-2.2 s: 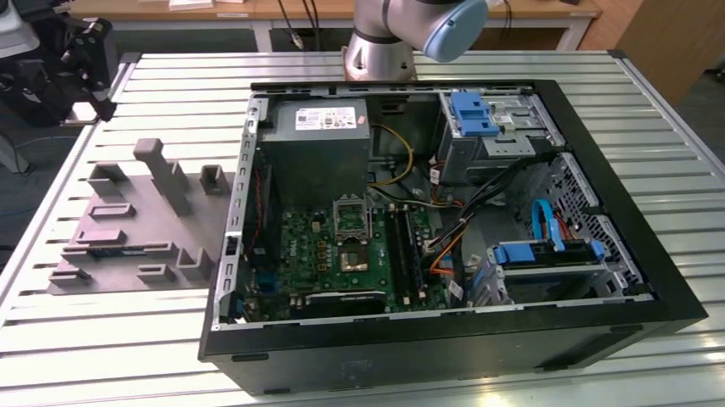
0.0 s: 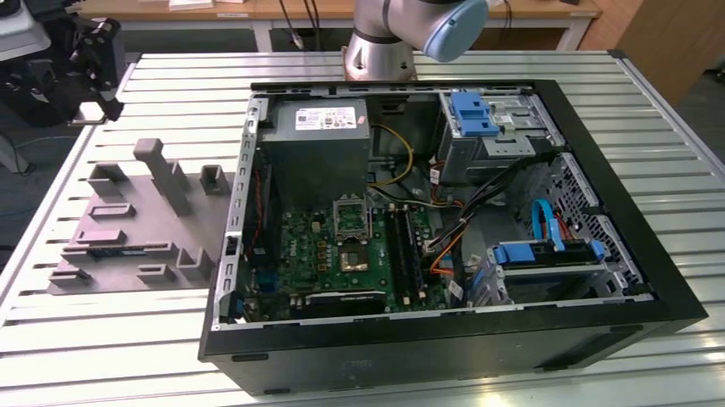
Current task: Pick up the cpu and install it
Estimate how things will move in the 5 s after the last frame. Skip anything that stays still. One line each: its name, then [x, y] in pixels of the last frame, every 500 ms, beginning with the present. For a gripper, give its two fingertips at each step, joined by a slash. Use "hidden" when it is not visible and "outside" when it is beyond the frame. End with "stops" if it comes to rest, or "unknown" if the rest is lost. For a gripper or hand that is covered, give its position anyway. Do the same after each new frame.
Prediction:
square silver CPU: [91, 113] [92, 113] [93, 112] [95, 112] [96, 112] [98, 112] [99, 112] [101, 112] stops
gripper: [116, 120]/[79, 121] [117, 120]/[81, 121] [119, 120]/[82, 121] [120, 120]/[84, 121] [121, 119]/[85, 121] [123, 119]/[87, 121] [125, 119]/[89, 121] [127, 119]/[91, 120] stops

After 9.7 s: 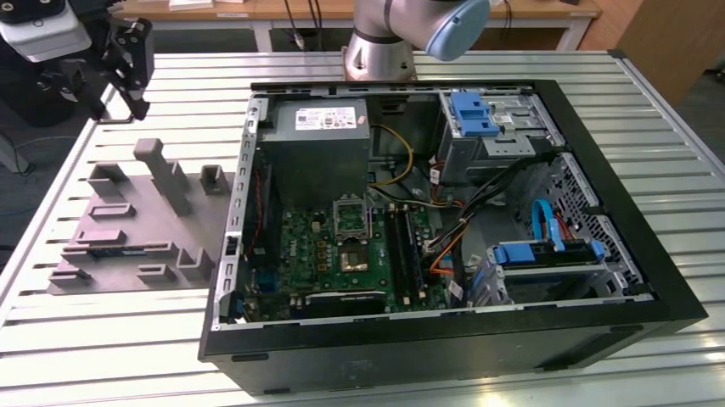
square silver CPU: [118, 112] [119, 112] [120, 112] [122, 112] [125, 112] [127, 112] [129, 112] [132, 112] [134, 112] stops
gripper: [142, 119]/[106, 120] [143, 119]/[107, 120] [144, 118]/[108, 120] [147, 118]/[111, 120] [151, 118]/[115, 119] [152, 118]/[116, 119] [154, 118]/[118, 119] [157, 118]/[121, 119] [159, 118]/[123, 119] stops

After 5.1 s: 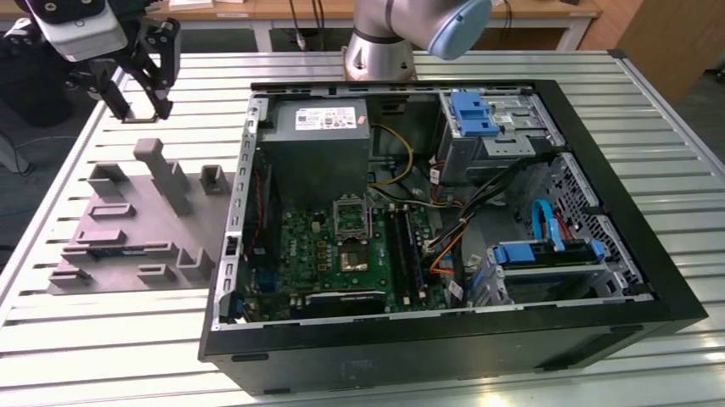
square silver CPU: [141, 112] [143, 112] [145, 112] [147, 112] [149, 112] [151, 111] [153, 111] stops
gripper: [165, 118]/[129, 119] [168, 117]/[132, 119] [170, 117]/[134, 119] [172, 117]/[136, 119] [173, 117]/[137, 118] [175, 117]/[139, 118] [177, 117]/[141, 118] stops

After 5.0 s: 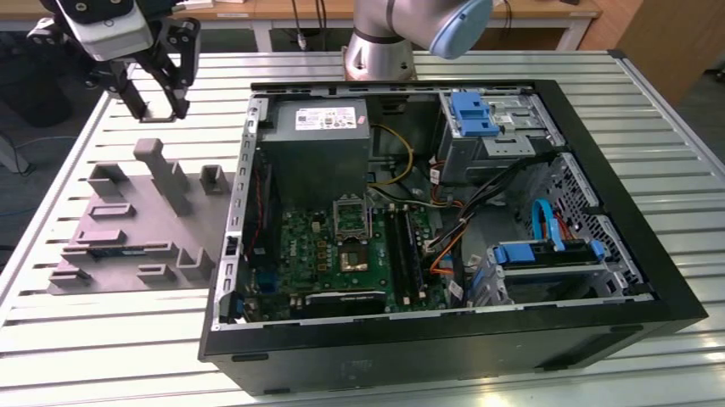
square silver CPU: [157, 111] [159, 111] [160, 111] [161, 111] [163, 111] [166, 111] [168, 111] [170, 111] [172, 111] stops
gripper: [182, 117]/[146, 118] [183, 117]/[148, 118] [184, 117]/[149, 118] [185, 117]/[149, 118] [187, 117]/[151, 118] [191, 116]/[155, 118] [193, 116]/[157, 118] [194, 116]/[158, 118] stops

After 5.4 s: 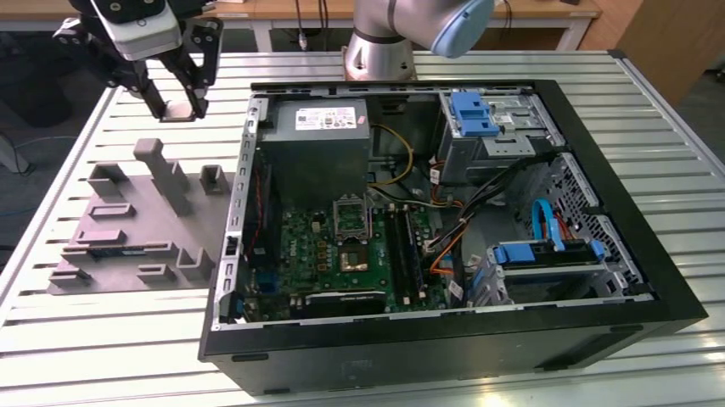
square silver CPU: [178, 111] [180, 111] [181, 111] [183, 111] [185, 111] [186, 111] [189, 111] [191, 111] stops
gripper: [201, 116]/[165, 117] [203, 116]/[167, 117] [205, 116]/[169, 117] [207, 116]/[171, 117] [208, 116]/[173, 117] [210, 116]/[174, 117] [213, 116]/[177, 117] [215, 115]/[179, 117] stops

